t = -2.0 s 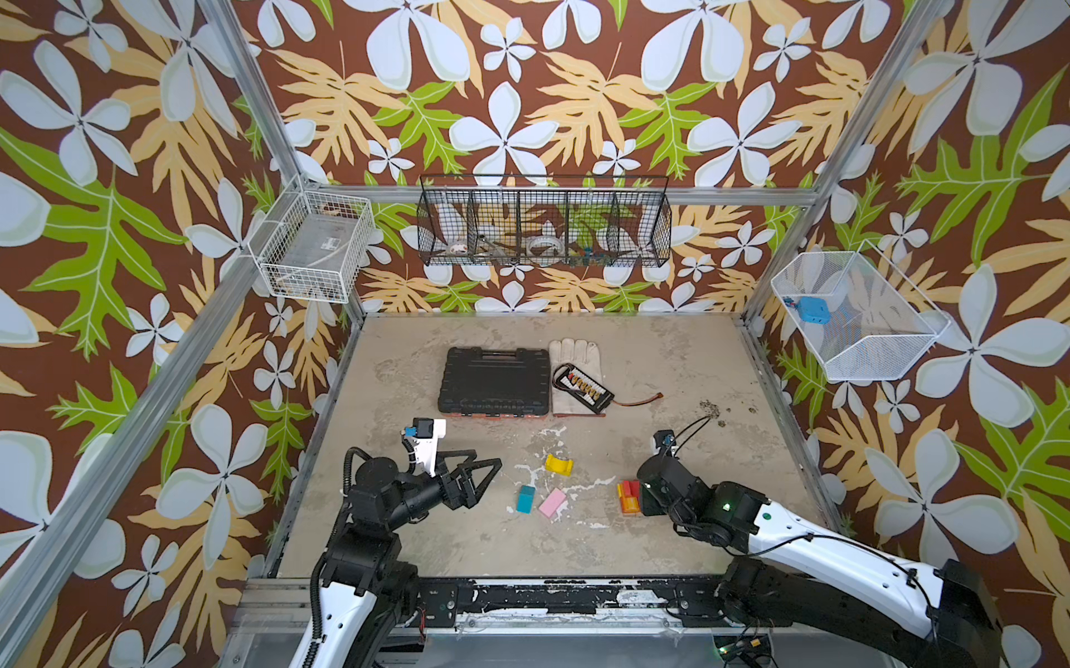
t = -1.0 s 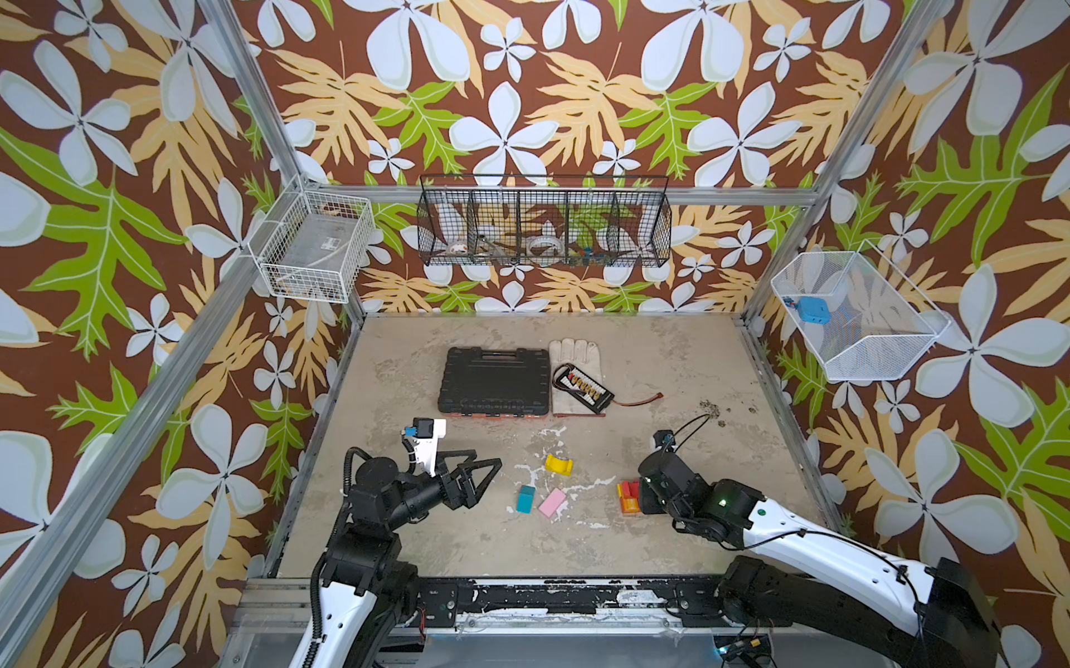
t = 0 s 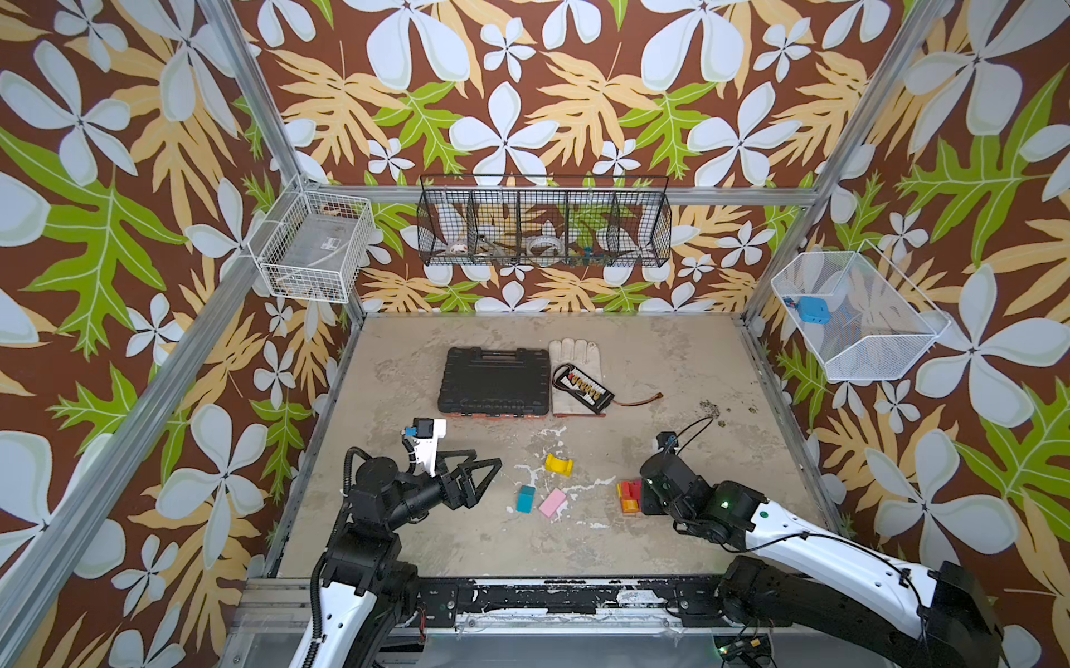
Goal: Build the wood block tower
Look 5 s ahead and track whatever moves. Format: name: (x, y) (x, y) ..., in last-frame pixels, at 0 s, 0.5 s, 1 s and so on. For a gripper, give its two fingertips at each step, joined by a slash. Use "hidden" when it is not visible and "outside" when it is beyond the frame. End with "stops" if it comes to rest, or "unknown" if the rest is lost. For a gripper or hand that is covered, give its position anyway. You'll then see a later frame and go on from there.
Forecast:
yellow arch block: (558, 464) (558, 464) (558, 464) (558, 464) (558, 464) (558, 466) (558, 467) (572, 465) (610, 464) (621, 466) (628, 469)
robot's right gripper: (644, 485)/(653, 485) (634, 471)/(661, 472) (586, 453)/(612, 449) (563, 465)/(585, 460) (556, 467)/(575, 463) (560, 465)/(574, 463) (565, 461)/(568, 461) (579, 454)/(581, 454) (619, 454)/(621, 454) (628, 453)/(630, 453) (633, 454)/(634, 454)

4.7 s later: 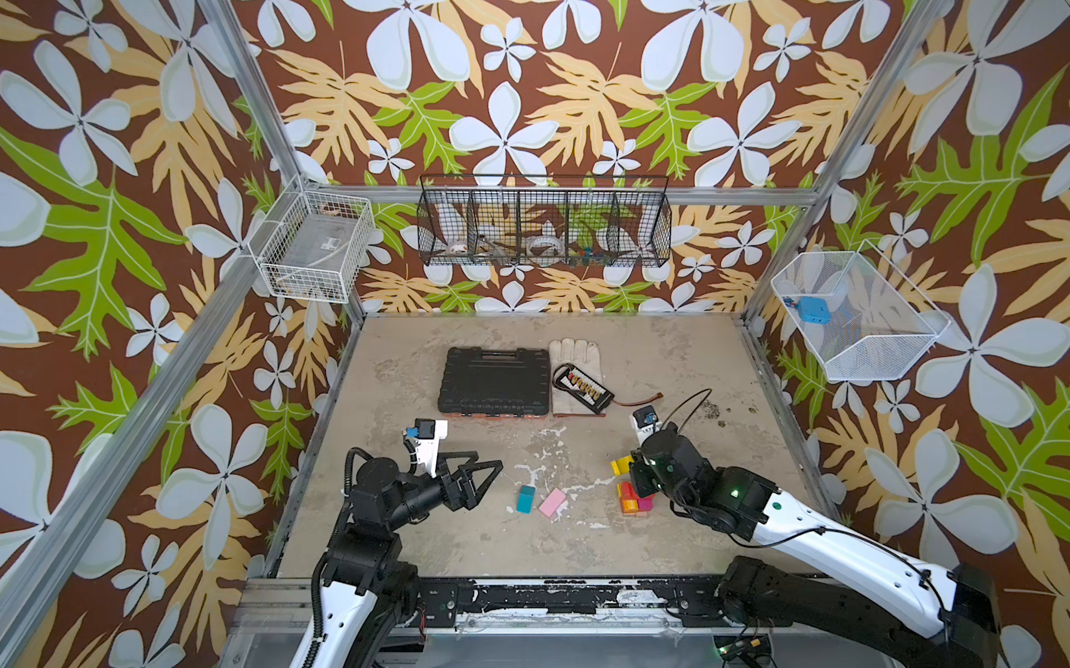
yellow arch block: (624, 464) (632, 473) (639, 481) (639, 484) (637, 486) (637, 486) (637, 486) (637, 486) (637, 486) hidden hidden
robot's right gripper: (632, 454)/(634, 453) (641, 463)/(643, 463) (652, 474)/(654, 474) (650, 475)/(651, 475) (648, 477)/(649, 477) (647, 476)/(652, 476) (646, 476)/(655, 476) (645, 472)/(658, 472) (592, 455)/(614, 449) (546, 492)/(574, 478) (533, 514)/(561, 495)

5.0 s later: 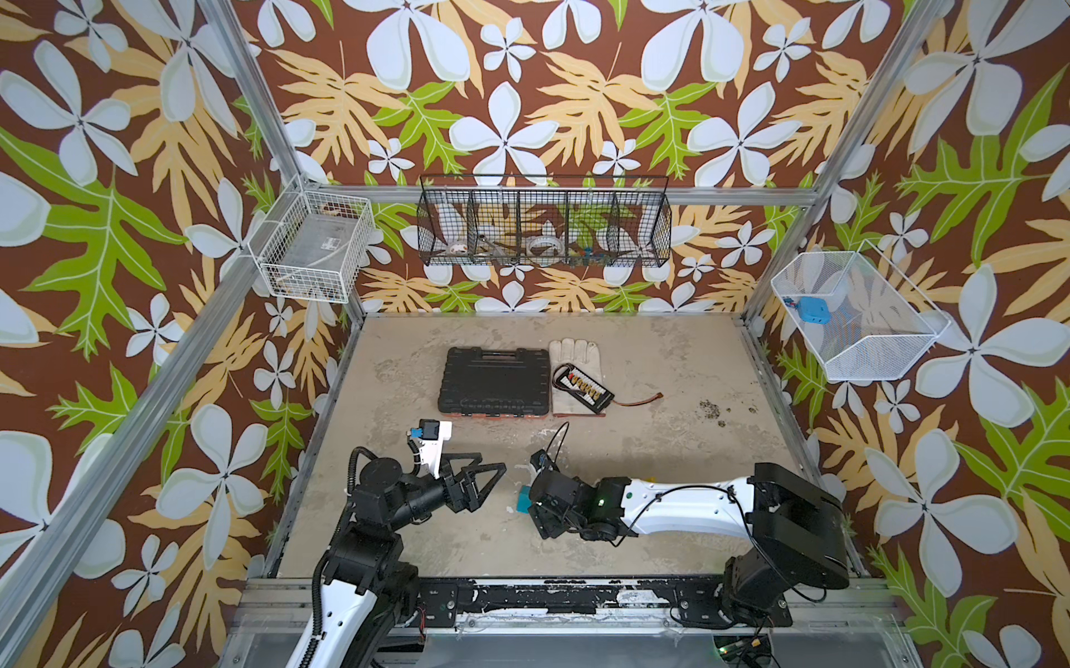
robot's right gripper: (533, 514)/(561, 495) (537, 511)/(563, 494) (540, 510)/(560, 497) (550, 491)/(572, 479) (600, 471)/(624, 464) (632, 463)/(658, 462) (634, 473)/(661, 473) (633, 478)/(659, 478) stops

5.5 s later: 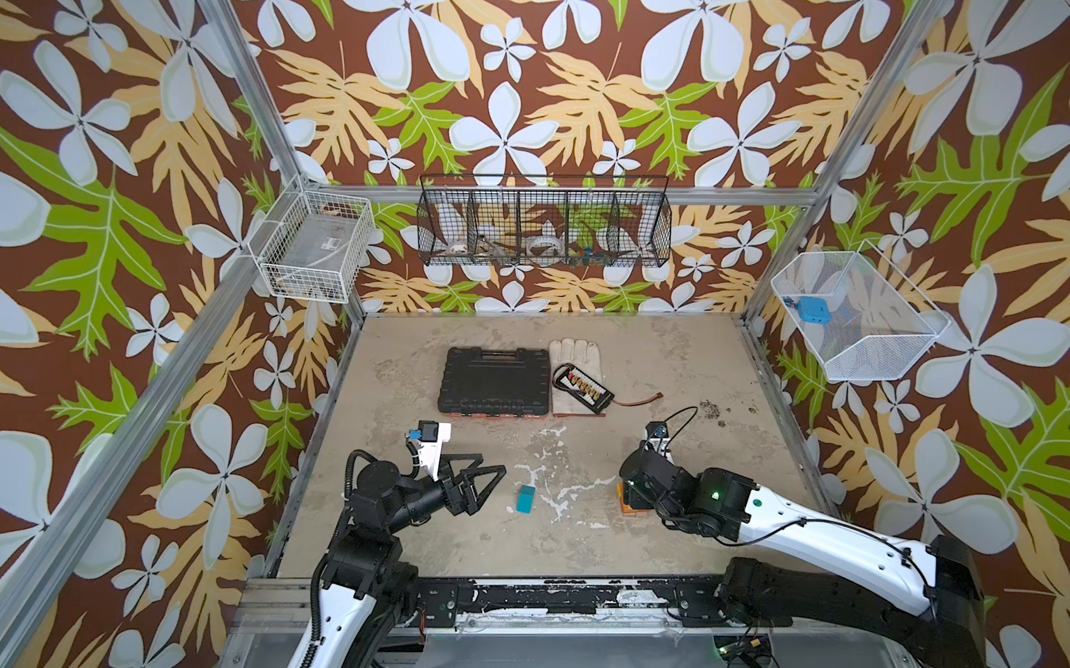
robot's left gripper: (482, 457)/(504, 469) (482, 457)/(504, 469) (482, 457)/(504, 469) (482, 457)/(504, 469) (482, 457)/(504, 469) (482, 457)/(504, 469) (468, 450)/(497, 452) (466, 451)/(496, 453) (466, 451)/(496, 453) (467, 452)/(496, 455) (476, 449)/(501, 447)
robot's right gripper: (624, 477)/(655, 476) (624, 470)/(661, 469) (619, 478)/(664, 473) (624, 479)/(662, 476) (625, 479)/(662, 475) (611, 453)/(653, 446) (534, 479)/(570, 460) (514, 491)/(547, 475) (519, 491)/(543, 480) (534, 497)/(553, 488) (539, 502)/(564, 490)

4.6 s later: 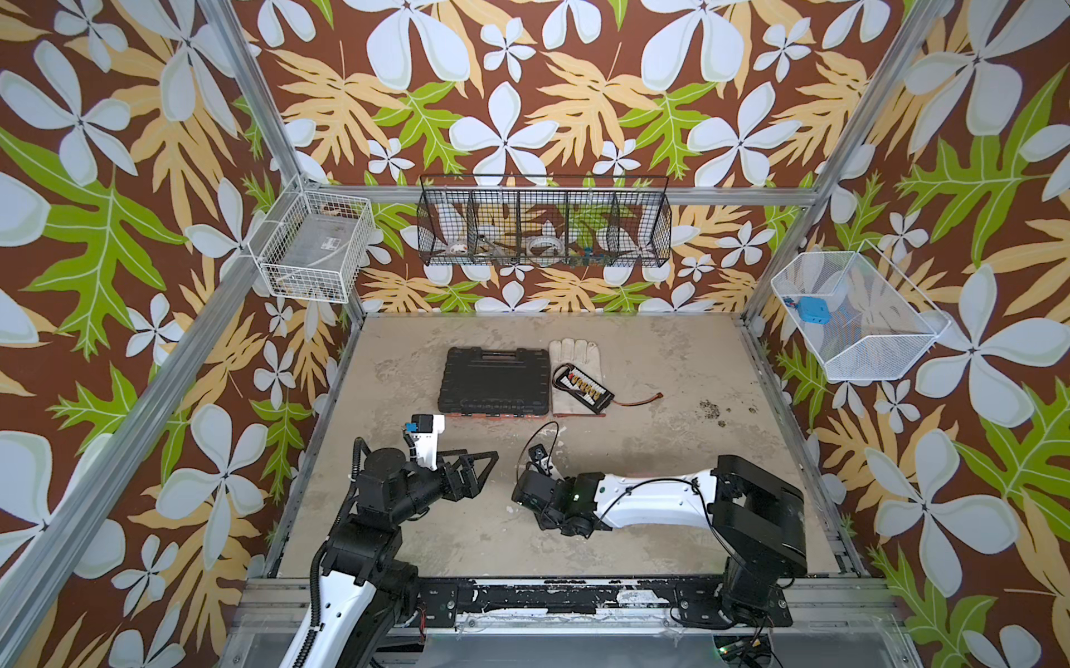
robot's left gripper: (467, 452)/(496, 455) (481, 447)/(502, 444) (486, 472)/(497, 455) (435, 462)/(466, 436) (447, 478)/(487, 459) (494, 483)/(538, 476) (521, 502)/(554, 491) (536, 505)/(570, 496) (538, 502)/(562, 498) (545, 499)/(560, 499) (555, 476)/(570, 477)
robot's right gripper: (539, 500)/(558, 491) (536, 496)/(562, 484) (574, 449)/(619, 442) (643, 418)/(691, 420) (721, 402)/(765, 424) (719, 416)/(760, 441) (729, 435)/(767, 464) stops

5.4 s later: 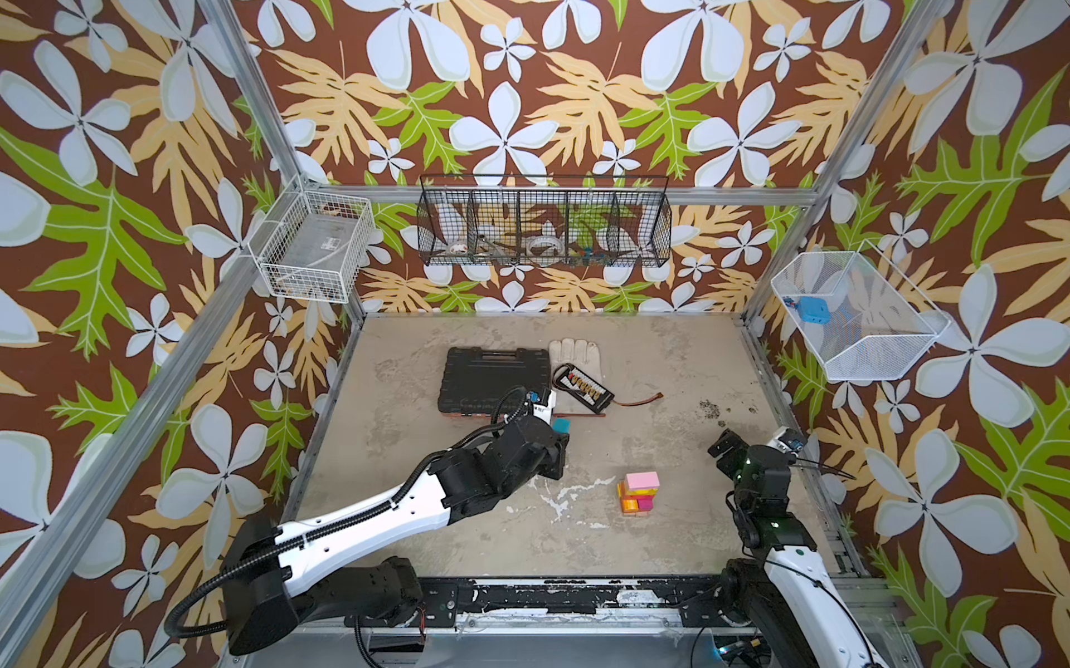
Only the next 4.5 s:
teal block: (558, 431) (608, 425) (643, 454) (650, 476) hidden hidden hidden hidden hidden hidden
robot's left gripper: (551, 434)/(567, 437) (600, 420)/(612, 434) (638, 451)/(643, 468) (647, 468)/(650, 483) stops

